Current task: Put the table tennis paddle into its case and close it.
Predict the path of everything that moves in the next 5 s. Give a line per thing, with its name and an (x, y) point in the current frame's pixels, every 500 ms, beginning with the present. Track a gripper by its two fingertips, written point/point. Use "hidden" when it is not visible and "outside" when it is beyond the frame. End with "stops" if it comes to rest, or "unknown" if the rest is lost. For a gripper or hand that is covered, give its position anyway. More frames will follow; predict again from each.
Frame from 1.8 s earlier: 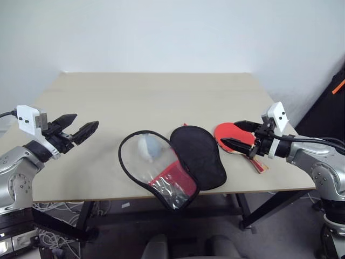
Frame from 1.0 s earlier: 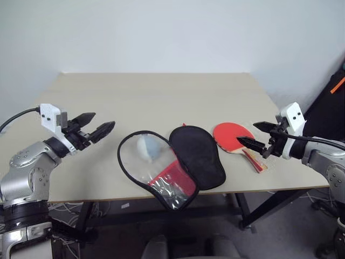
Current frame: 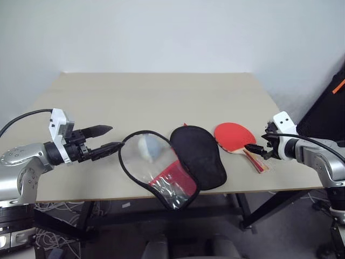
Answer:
red table tennis paddle: (239, 144) (239, 144) (237, 143) (223, 127) (204, 136) (196, 150) stops
red and black paddle case: (172, 165) (172, 165) (172, 165) (171, 165) (171, 165) (171, 165) (174, 163) (173, 163) (173, 163) (185, 155) (196, 151)
left gripper: (113, 128)/(125, 143) (116, 129)/(128, 146) (117, 131)/(130, 148) (117, 132)/(130, 149) (117, 131)/(130, 148) (118, 130)/(131, 147) (119, 130)/(132, 147) (109, 130)/(122, 145) (111, 143)/(117, 150) (154, 136)/(156, 138) (192, 135)/(195, 136)
right gripper: (261, 136)/(244, 146) (254, 142)/(241, 154) (250, 147)/(241, 156) (236, 137)/(228, 142) (218, 146)/(211, 151) (211, 160)/(204, 165) (206, 148)/(195, 160) (228, 136)/(215, 149) (247, 127)/(233, 141) (254, 125)/(240, 140) (257, 125)/(242, 140)

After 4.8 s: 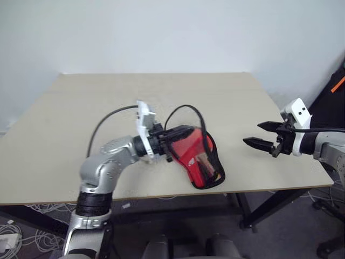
red table tennis paddle: (195, 150) (196, 150) (197, 150) (197, 149) (200, 149) (201, 149) (204, 152) (206, 155) (209, 158) (203, 169) (198, 175)
red and black paddle case: (195, 151) (197, 153) (199, 155) (199, 155) (202, 155) (204, 155) (206, 158) (208, 160) (210, 163) (204, 176) (199, 183)
blue and white plush zipper charm: (148, 148) (149, 147) (151, 145) (151, 145) (154, 145) (154, 145) (155, 145) (156, 145) (157, 145) (159, 150) (159, 150)
left gripper: (191, 127)/(195, 128) (193, 146)/(195, 148) (194, 166)/(196, 168) (193, 173)/(196, 175) (197, 168)/(199, 170) (205, 163)/(207, 165) (206, 167)/(208, 169) (205, 172)/(207, 175) (205, 178)/(207, 181) (195, 191)/(197, 195) (187, 199)/(189, 203)
right gripper: (257, 125)/(243, 140) (256, 125)/(242, 140) (255, 126)/(241, 141) (253, 126)/(239, 142) (249, 127)/(234, 142) (246, 127)/(232, 142) (245, 127)/(230, 141) (243, 126)/(228, 141) (241, 126)/(226, 140) stops

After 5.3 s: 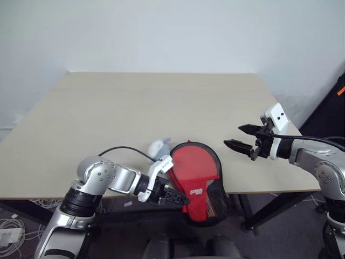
blue and white plush zipper charm: (159, 151) (159, 152) (159, 152) (159, 152) (160, 152) (164, 153) (165, 154) (161, 152) (153, 144) (158, 135) (170, 124)
left gripper: (188, 199)/(190, 202) (159, 157)/(169, 173) (140, 117)/(154, 128) (146, 142)/(157, 149) (150, 145)/(160, 150) (156, 147)/(167, 152) (161, 153)/(172, 158) (156, 151)/(166, 154) (150, 143)/(159, 146) (154, 135)/(163, 137) (166, 125)/(175, 126)
right gripper: (238, 127)/(223, 141) (228, 127)/(217, 138) (202, 133)/(199, 136) (190, 148)/(188, 150) (185, 158)/(183, 160) (184, 160)/(181, 162) (184, 160)/(181, 162) (183, 160)/(181, 162) (181, 159)/(178, 161) stops

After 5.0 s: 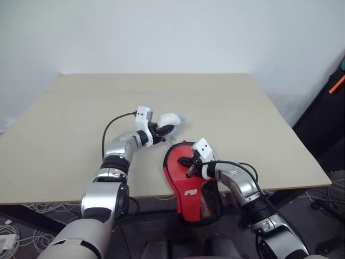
blue and white plush zipper charm: (170, 124) (192, 124) (194, 132) (195, 142) (197, 144) (196, 144) (196, 144) (196, 144) (193, 144) (195, 137) (203, 134)
left gripper: (166, 125)/(175, 126) (189, 124)/(197, 126) (189, 130)/(199, 137) (185, 127)/(196, 136) (162, 108)/(171, 115) (168, 137)/(173, 141) (182, 153)/(186, 156) (191, 159)/(193, 161) (196, 162)/(198, 164) (196, 165)/(199, 167) (196, 166)/(199, 168)
right gripper: (180, 159)/(177, 161) (180, 159)/(177, 161) (180, 159)/(177, 161) (180, 159)/(177, 161) (184, 162)/(181, 164) (205, 156)/(199, 164) (205, 130)/(194, 145) (199, 134)/(189, 147) (196, 137)/(188, 145) (197, 132)/(192, 137) (205, 129)/(200, 134)

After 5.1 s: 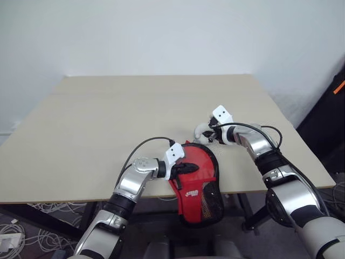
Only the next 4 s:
blue and white plush zipper charm: (204, 134) (223, 142) (237, 157) (240, 175) (241, 196) (242, 220) (244, 243) (233, 227) (214, 226)
left gripper: (196, 166)/(199, 168) (197, 166)/(200, 168) (198, 167)/(201, 169) (199, 168)/(201, 170) (198, 167)/(201, 169) (197, 166)/(200, 169) (196, 166)/(199, 168) (193, 162)/(196, 164) (173, 141)/(182, 153)
right gripper: (207, 128)/(202, 133) (225, 137)/(220, 142) (240, 152)/(235, 158) (243, 168)/(238, 177) (243, 187)/(240, 200) (241, 208)/(243, 224) (240, 230)/(246, 249) (230, 202)/(234, 235) (226, 156)/(222, 183)

